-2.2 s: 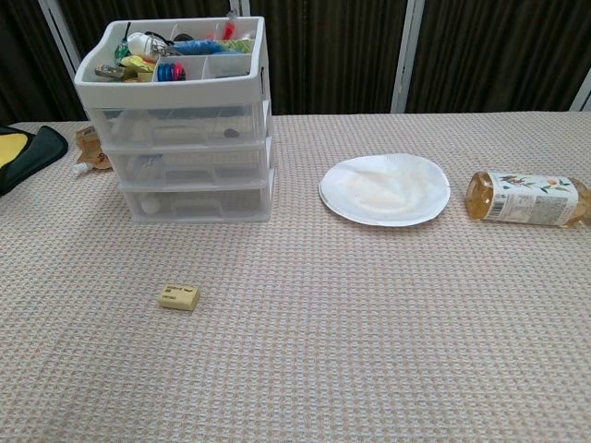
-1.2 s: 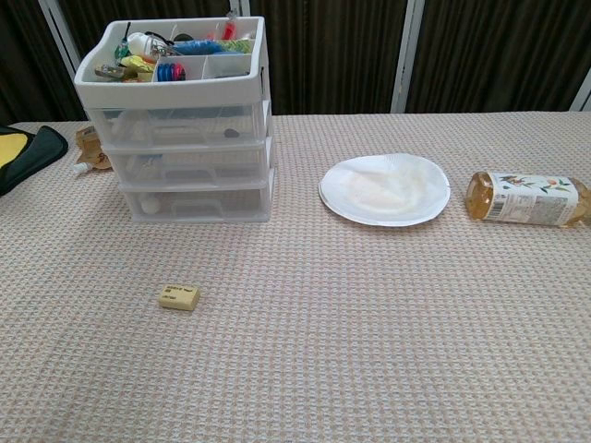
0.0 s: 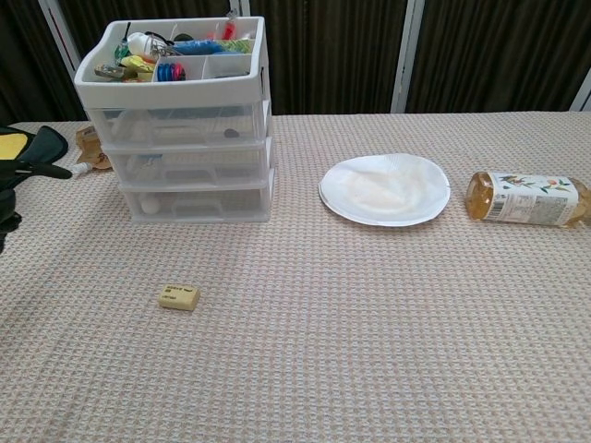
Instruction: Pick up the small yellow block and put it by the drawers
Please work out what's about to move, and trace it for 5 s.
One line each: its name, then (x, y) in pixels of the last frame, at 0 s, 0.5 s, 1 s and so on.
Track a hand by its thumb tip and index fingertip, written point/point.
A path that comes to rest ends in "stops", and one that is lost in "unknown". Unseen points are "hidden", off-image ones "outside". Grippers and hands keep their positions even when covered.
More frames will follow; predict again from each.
five-fingered robot hand: (11, 196)/(71, 174) (89, 198)/(128, 185) (129, 204)/(155, 196) (169, 207)/(187, 204) (185, 209)/(202, 209) (195, 209)/(213, 212) (200, 209)/(216, 214) (202, 208)/(216, 214) (209, 207)/(225, 213) (213, 211)/(229, 216) (211, 218)/(231, 221)

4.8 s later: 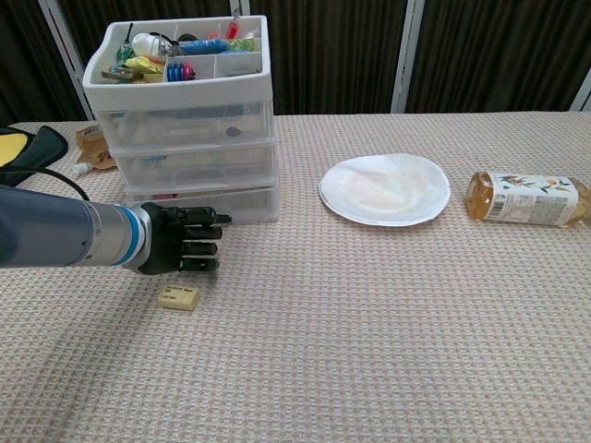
clear plastic drawer: (207, 194) (208, 200) (208, 206) (208, 207) (208, 207) (209, 210) (211, 218) (210, 226) stops
five-fingered robot hand: (213, 215)/(231, 220) (209, 223)/(231, 224) (192, 241)/(221, 234) (176, 220)/(207, 203) (156, 217)/(184, 193) (144, 230)/(170, 214) (146, 243)/(173, 235) (136, 250)/(165, 238) (161, 259)/(184, 198) (127, 293)/(148, 247) (124, 306)/(144, 266)

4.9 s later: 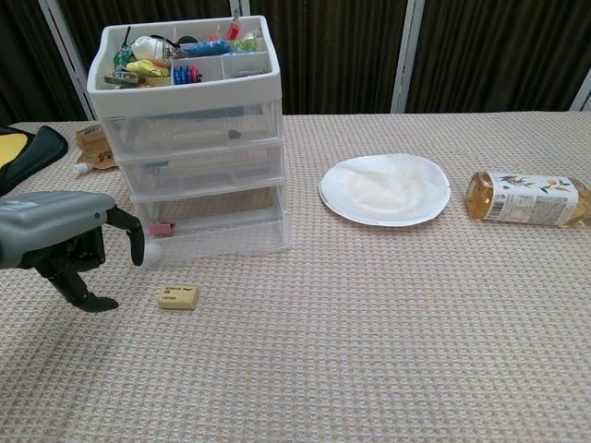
small yellow block: (178, 297) (178, 297) (179, 297) (189, 286) (194, 220) (181, 202) (179, 228) (179, 241) hidden hidden hidden
five-fingered robot hand: (117, 305)/(138, 264) (151, 308)/(168, 274) (168, 310)/(181, 283) (184, 298)/(194, 276) (192, 231)/(200, 209) (178, 212)/(186, 191) (170, 214)/(184, 196) (158, 216)/(179, 223) (155, 285)/(175, 294) (171, 295)/(190, 305) (167, 279)/(187, 287)

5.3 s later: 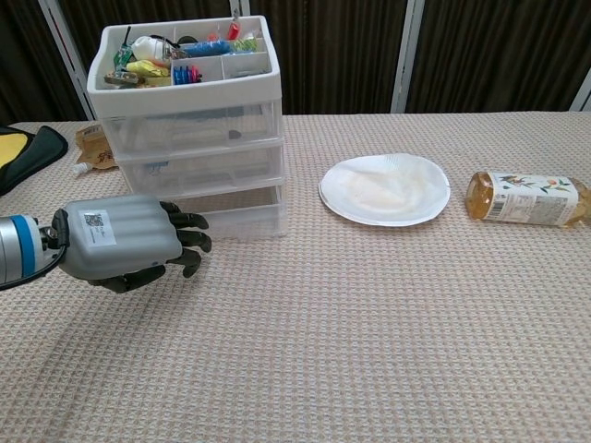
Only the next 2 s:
clear plastic drawer: (210, 210) (210, 199) stops
five-fingered robot hand: (164, 269)/(186, 276) (144, 257)/(165, 263) (129, 248)/(158, 251) (122, 241)/(160, 239) outside

